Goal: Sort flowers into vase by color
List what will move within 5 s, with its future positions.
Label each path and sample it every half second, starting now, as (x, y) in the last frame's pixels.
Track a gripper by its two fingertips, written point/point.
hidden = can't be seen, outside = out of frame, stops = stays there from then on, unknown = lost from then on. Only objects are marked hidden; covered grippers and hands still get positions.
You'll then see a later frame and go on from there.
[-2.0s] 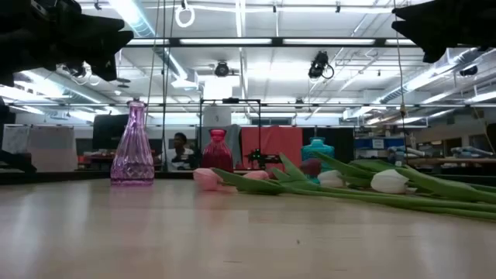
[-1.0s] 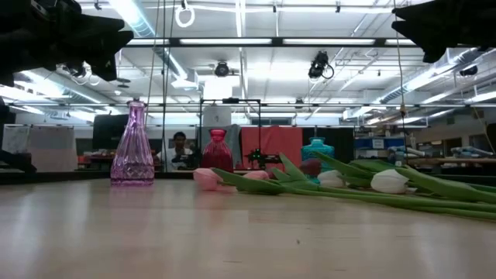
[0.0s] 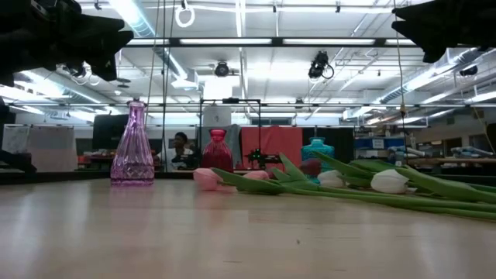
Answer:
pink tulip: (349, 192) (349, 192) (349, 192) (349, 192) (349, 192) (349, 192) (348, 192) (348, 193) (341, 172) (330, 137) (308, 94)
pink tulip: (329, 195) (329, 195) (329, 195) (329, 195) (329, 195) (329, 195) (330, 195) (331, 195) (326, 194) (317, 193) (314, 193)
robot's left gripper: (132, 35)/(123, 24) (129, 19)/(120, 8) (127, 14)/outside (147, 40)/(139, 26) (186, 22)/(181, 7) (192, 51)/(190, 36) (192, 61)/(189, 46) stops
robot's right gripper: (395, 14)/(392, 26) (395, 15)/(392, 26) outside/(400, 4) outside outside/(381, 14) (333, 60)/(333, 72) (316, 135)/(317, 140) (324, 181)/(322, 175) (330, 192)/(330, 189) (326, 150)/(326, 150) (296, 89)/(296, 89)

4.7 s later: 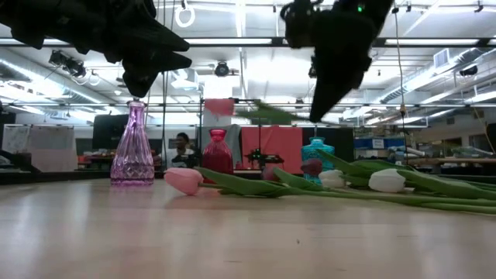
pink tulip: (325, 123) (292, 82) (266, 74) (251, 72) (220, 28) (179, 9) (169, 21) (201, 54) (203, 65) (206, 90) (211, 89)
robot's left gripper: (191, 63)/(189, 48) (186, 54)/(182, 36) (181, 43)/(176, 25) (180, 47)/(175, 29) (166, 35)/(162, 20) (146, 30)/(142, 16) (134, 23)/(126, 6) (139, 33)/(133, 17) (139, 35)/(134, 19) (138, 39)/(133, 24) (140, 42)/(136, 27)
robot's right gripper: (314, 117)/(314, 118) (279, 76)/(279, 77) (253, 57)/(253, 58) (241, 66)/(241, 67) (220, 10)/(220, 11) outside (165, 7)/(165, 8) (200, 44)/(200, 45) (201, 54)/(201, 55) (207, 79)/(209, 81) (270, 110)/(276, 114)

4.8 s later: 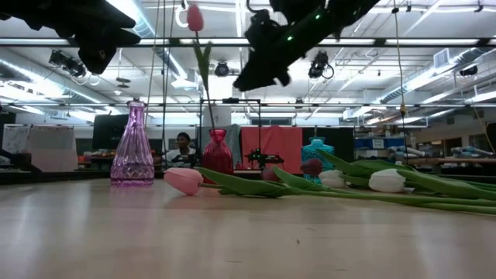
pink tulip: (207, 90) (217, 88) (217, 88) (217, 88) (217, 88) (217, 88) (217, 88) (217, 88) (214, 88) (214, 88) (223, 88)
pink tulip: (314, 193) (314, 193) (314, 193) (314, 193) (313, 193) (288, 105) (281, 42) (251, 36) (223, 60) (215, 76) (214, 90)
robot's right gripper: (236, 86)/(242, 90) (291, 132)/(293, 136) (299, 175)/(300, 172) (305, 184)/(304, 181) (313, 200)/(313, 200) (277, 100)/(277, 100) outside (247, 28)/(247, 28) (216, 48)/(216, 48) (210, 68)/(210, 68) (210, 92)/(210, 92)

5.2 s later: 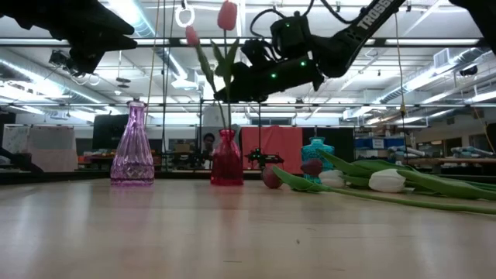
pink tulip: (215, 96) (203, 107) stops
dark red tulip: (358, 195) (358, 195) (358, 195) (358, 195) (358, 195) (358, 195) (357, 195) (356, 195) (356, 194) (347, 181) (322, 118)
robot's left gripper: (136, 45)/(133, 32) (136, 45)/(133, 32) (133, 52)/(130, 40) (132, 55)/(130, 43) (132, 55)/(130, 43) (152, 67)/(150, 56) (164, 76)/(162, 67) (163, 77)/(162, 67) (163, 77)/(162, 67) (162, 78)/(160, 68) (142, 35)/(137, 21)
robot's right gripper: (214, 94)/(216, 94) (218, 96)/(222, 97) (220, 96)/(224, 97) (248, 87)/(251, 88) (292, 85)/(295, 90) (330, 112)/(332, 119) (334, 164)/(338, 164) (330, 188)/(334, 186) (330, 184)/(335, 183) (335, 193)/(336, 193) (318, 109)/(318, 109)

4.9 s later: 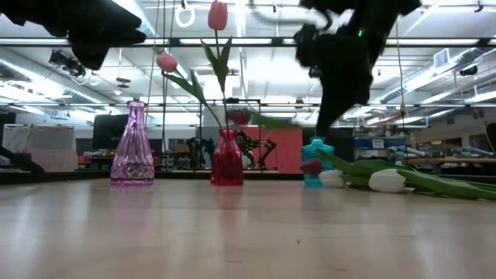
dark red tulip: (327, 129) (304, 74) (303, 74) (307, 88) (307, 98) stops
pink tulip: hidden hidden hidden hidden hidden hidden hidden (401, 168) (364, 123) (329, 75) (325, 72)
robot's left gripper: (145, 38)/(140, 24) (141, 36)/(137, 22) (143, 37)/(140, 25) (140, 44)/(137, 32) stops
robot's right gripper: (320, 128)/(320, 128) (295, 60)/(295, 60) (295, 62)/(295, 62) (296, 84)/(297, 84) (327, 104)/(330, 105) (379, 165)/(383, 165) (370, 180)/(378, 179) (371, 187)/(373, 186) (330, 106)/(331, 106) (322, 23)/(323, 24) (326, 23)/(326, 24)

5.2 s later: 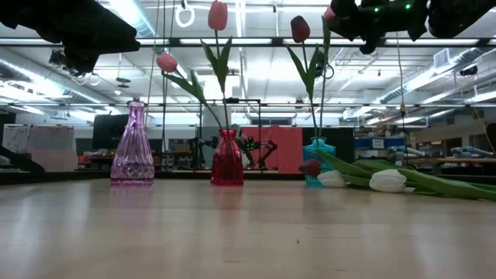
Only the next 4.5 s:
dark red tulip: (310, 96) (310, 96) (309, 96) (309, 96) (309, 96) (311, 98) (315, 100) stops
pink tulip: (325, 73) (316, 84) (311, 99) (310, 104) (311, 106) (313, 99) (315, 89) (318, 79) (304, 51) (289, 23)
turquoise glass vase: (319, 162) (319, 162) (319, 162) (319, 162) (319, 162) (322, 162) (326, 162) stops
robot's left gripper: (139, 46)/(136, 34) (139, 46)/(136, 34) (139, 46)/(135, 34) (139, 46)/(135, 34) (139, 46)/(135, 34) (138, 46)/(134, 33) (137, 48)/(133, 35) (138, 45)/(133, 32) outside outside
robot's right gripper: (323, 25)/(324, 26) (308, 39)/(309, 40) (303, 67)/(307, 70) (306, 71)/(310, 74) (309, 83)/(313, 86) (311, 105)/(315, 106) (303, 115)/(307, 115) (307, 77)/(308, 77) (311, 10)/(311, 11) outside

